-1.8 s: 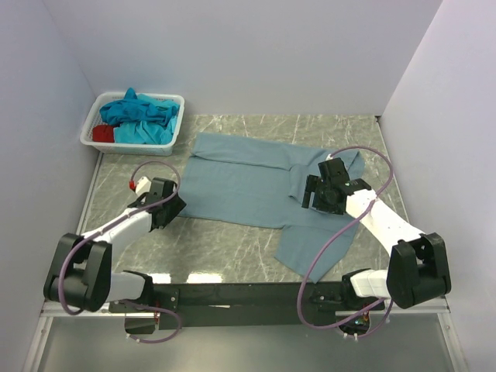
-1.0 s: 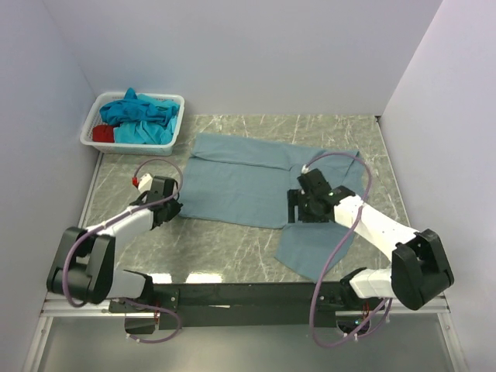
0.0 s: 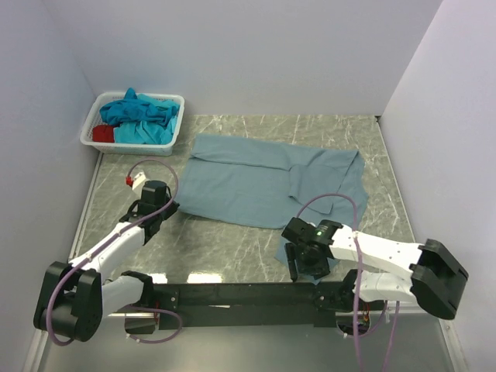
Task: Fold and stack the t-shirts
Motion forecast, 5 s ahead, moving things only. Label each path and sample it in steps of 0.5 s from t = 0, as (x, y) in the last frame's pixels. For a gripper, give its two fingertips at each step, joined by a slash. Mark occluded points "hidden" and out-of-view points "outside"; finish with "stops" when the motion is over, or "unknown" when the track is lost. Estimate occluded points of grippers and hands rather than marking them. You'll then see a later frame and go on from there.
grey-blue t-shirt: (274, 194) (272, 196) (270, 198) (271, 192) (270, 185) (268, 178) (268, 176) (268, 176) (268, 176) (268, 176) (265, 173)
robot's left gripper: (174, 203)/(174, 203) (169, 206)/(169, 206) (167, 211)/(167, 211) (175, 200)/(175, 200) (179, 176)/(179, 176) (183, 164)/(183, 164) (175, 165)/(191, 148) (159, 144)/(177, 125) (143, 155)/(161, 136) (185, 174)/(203, 161) (196, 187)/(215, 175)
robot's right gripper: (294, 280)/(314, 278) (307, 282)/(307, 282) (306, 275)/(306, 275) (318, 226)/(318, 226) (327, 179)/(327, 179) (329, 152)/(329, 152) (318, 141)/(331, 142) (315, 147)/(338, 151) (315, 161)/(337, 169) (313, 186)/(333, 196) (308, 170)/(326, 180)

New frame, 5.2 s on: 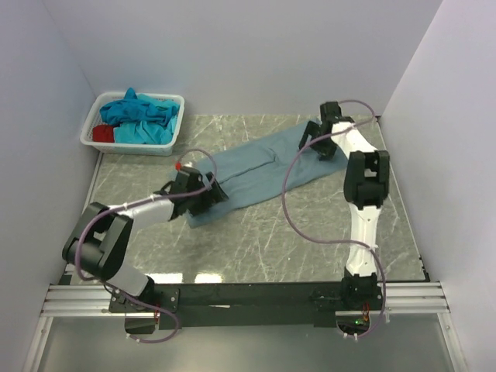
grey-blue t-shirt: (263, 170) (267, 183) (260, 183) (260, 182) (265, 175) (265, 175) (265, 175) (265, 175) (265, 175) (265, 176) (268, 181)
robot's left gripper: (208, 210)/(228, 199) (254, 237)/(276, 236) (216, 209)/(239, 205) (214, 217)/(235, 213) (245, 223)/(265, 220) (230, 211)/(253, 207) (213, 216)/(235, 212) (218, 234)/(239, 230) (229, 240)/(233, 239) (231, 240)/(231, 240) (230, 245)/(230, 245)
robot's right gripper: (300, 151)/(318, 159) (258, 146)/(277, 148) (280, 149)/(301, 152) (275, 169)/(295, 172) (265, 147)/(283, 150) (280, 147)/(302, 149) (287, 200)/(309, 203) (287, 218)/(308, 220) (288, 228)/(309, 231) (290, 235)/(299, 237) (294, 247)/(294, 247)

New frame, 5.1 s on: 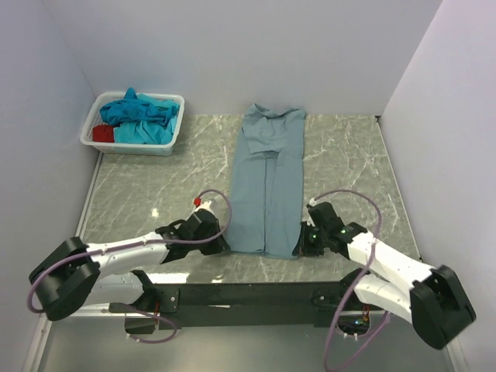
grey-blue t-shirt: (268, 183) (269, 177) (270, 162) (270, 157) (270, 155) (270, 155) (270, 155) (270, 155) (269, 158) (263, 177) (260, 187)
robot's left gripper: (229, 247)/(229, 247) (233, 230)/(234, 230) (239, 181)/(240, 181) (243, 162)/(243, 162) (244, 155)/(244, 155) (226, 158)/(245, 151) (224, 193)/(244, 187) (232, 194)/(241, 191) (237, 193)/(237, 193) (229, 220)/(229, 220) (222, 225)/(222, 225)
robot's right gripper: (294, 253)/(294, 253) (296, 229)/(296, 229) (303, 192)/(303, 192) (300, 168)/(300, 168) (300, 160)/(300, 160) (296, 154)/(310, 160) (295, 186)/(309, 192) (295, 199)/(306, 204) (299, 203)/(299, 203) (295, 227)/(295, 227) (297, 228)/(297, 228)

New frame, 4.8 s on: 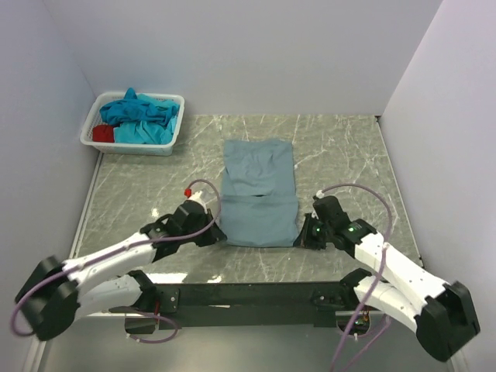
grey-blue t-shirt: (260, 194) (260, 179) (261, 169) (260, 164) (259, 159) (259, 159) (259, 159) (259, 158) (271, 154) (305, 143) (333, 133)
robot's left gripper: (225, 236)/(225, 236) (223, 196)/(223, 196) (225, 151)/(225, 151) (226, 135)/(226, 135) (213, 137)/(231, 130) (204, 138)/(224, 131) (181, 174)/(202, 164) (167, 179)/(189, 166) (156, 175)/(177, 161) (155, 178)/(176, 163) (157, 174)/(179, 159)
robot's right gripper: (295, 244)/(295, 244) (300, 193)/(300, 193) (303, 156)/(303, 156) (297, 135)/(297, 135) (287, 130)/(301, 137) (289, 140)/(306, 147) (283, 159)/(299, 162) (286, 166)/(291, 167) (293, 156)/(294, 156) (331, 144)/(333, 144) (358, 134)/(360, 134)

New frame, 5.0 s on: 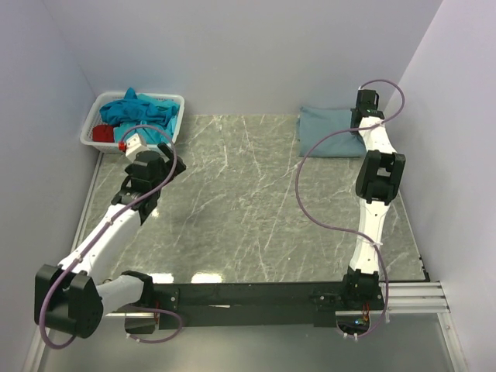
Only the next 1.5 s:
robot's left gripper: (158, 174)/(180, 159) (160, 171)/(182, 156) (154, 167)/(175, 152) (150, 184)/(171, 168)
robot's right gripper: (359, 133)/(360, 133) (359, 129)/(375, 129) (356, 124)/(377, 129) (313, 162)/(335, 169)

